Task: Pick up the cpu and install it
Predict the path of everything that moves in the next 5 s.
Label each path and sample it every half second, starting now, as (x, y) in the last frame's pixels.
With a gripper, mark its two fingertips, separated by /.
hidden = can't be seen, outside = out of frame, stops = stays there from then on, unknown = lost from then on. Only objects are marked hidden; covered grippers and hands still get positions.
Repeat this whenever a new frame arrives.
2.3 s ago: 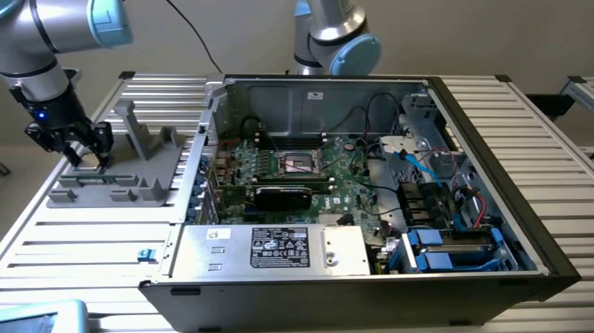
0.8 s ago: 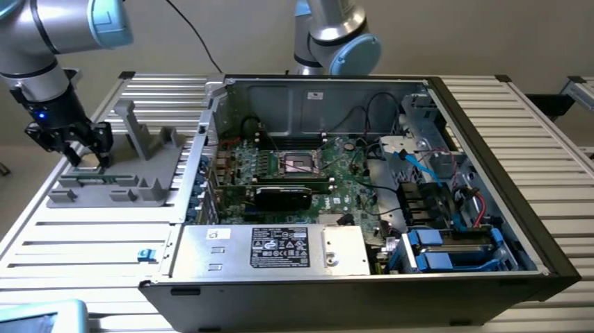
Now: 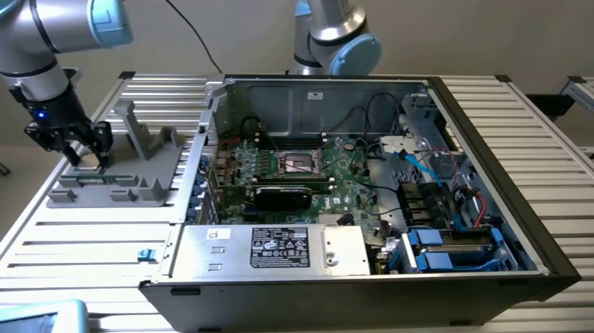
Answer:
silver CPU chip: (89, 162) (89, 162) (89, 162) (89, 162) (88, 161) (83, 154) (78, 147) (72, 138) (67, 130) (62, 120) (60, 110)
gripper: (103, 162)/(77, 162) (103, 162)/(77, 162) (103, 162)/(77, 162) (102, 163)/(79, 163) (101, 162)/(78, 162) (98, 156)/(74, 156) (93, 149)/(69, 149) (88, 140)/(63, 140) (83, 131)/(56, 131) (78, 122)/(51, 121) (77, 112)/(49, 111)

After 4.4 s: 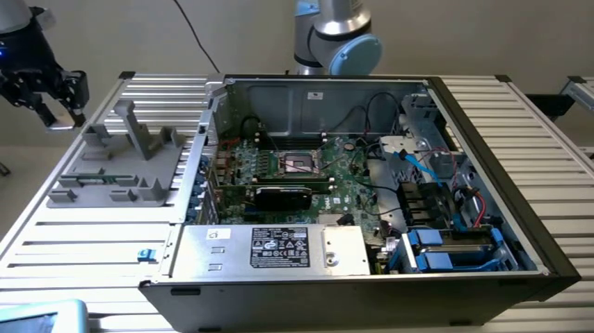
silver CPU chip: (62, 122) (60, 112) (61, 102) (66, 93) (73, 85) (85, 82) (98, 79) (112, 77) (126, 74) (139, 72) (153, 71)
gripper: (79, 124)/(52, 123) (77, 114)/(49, 113) (79, 103)/(51, 103) (84, 93)/(54, 92) (92, 87)/(63, 86) (103, 83)/(73, 83) (116, 81)/(87, 80) (130, 79)/(100, 78) (143, 77)/(113, 76) (157, 75)/(127, 74) (171, 73)/(141, 73)

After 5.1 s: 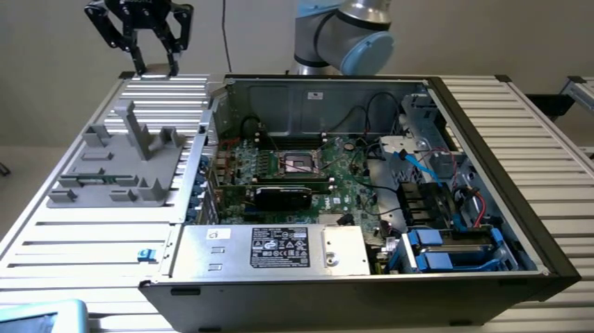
silver CPU chip: (156, 71) (170, 70) (184, 69) (200, 69) (213, 69) (227, 69) (241, 69) (251, 71) (256, 74) (260, 78) (265, 82)
gripper: (173, 73)/(144, 72) (187, 72)/(158, 71) (201, 72)/(172, 71) (215, 72)/(187, 71) (230, 72)/(201, 71) (244, 72)/(215, 71) (258, 72)/(229, 71) (267, 73)/(238, 72) (272, 75)/(244, 75) (275, 81)/(246, 80) (279, 85)/(251, 84)

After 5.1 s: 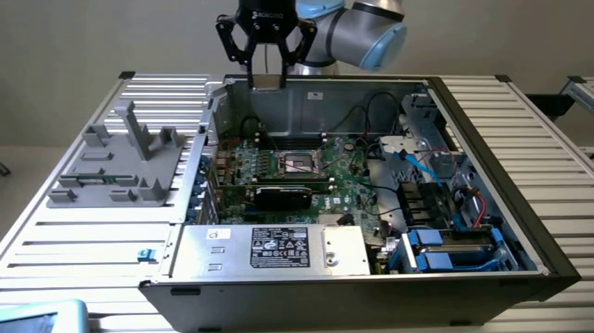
silver CPU chip: (266, 82) (273, 86) (281, 90) (288, 94) (290, 97) (293, 99) (296, 102) (299, 104) stops
gripper: (281, 86)/(253, 85) (288, 89)/(260, 88) (295, 93)/(268, 92) (301, 97)/(274, 96) (307, 101)/(280, 101) (309, 105)/(282, 104) (311, 106)/(285, 106) stops

